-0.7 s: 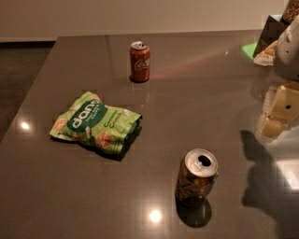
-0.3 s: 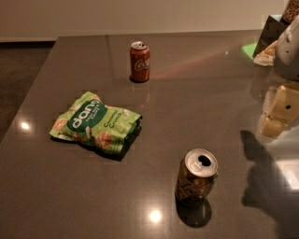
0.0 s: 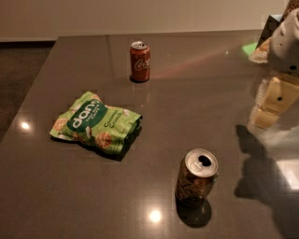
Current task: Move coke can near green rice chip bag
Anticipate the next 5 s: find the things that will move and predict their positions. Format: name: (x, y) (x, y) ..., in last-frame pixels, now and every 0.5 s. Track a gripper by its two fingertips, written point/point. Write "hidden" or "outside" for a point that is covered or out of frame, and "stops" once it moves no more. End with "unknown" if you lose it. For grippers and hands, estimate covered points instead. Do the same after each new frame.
red Coca-Cola can: (140, 62) (140, 62) (140, 62) (140, 62) (140, 62) (140, 62) (140, 62) (140, 61) (140, 60) (141, 61) (142, 69)
robot gripper: (253, 131)/(250, 58) (223, 110)/(226, 49) (195, 97)/(203, 43) (169, 87)/(181, 38) (153, 79)/(168, 36) (144, 73)/(160, 36) (136, 69)/(152, 36) (136, 66)/(148, 41) (136, 63)/(145, 46) (138, 63)/(143, 51) (140, 73)/(145, 59)

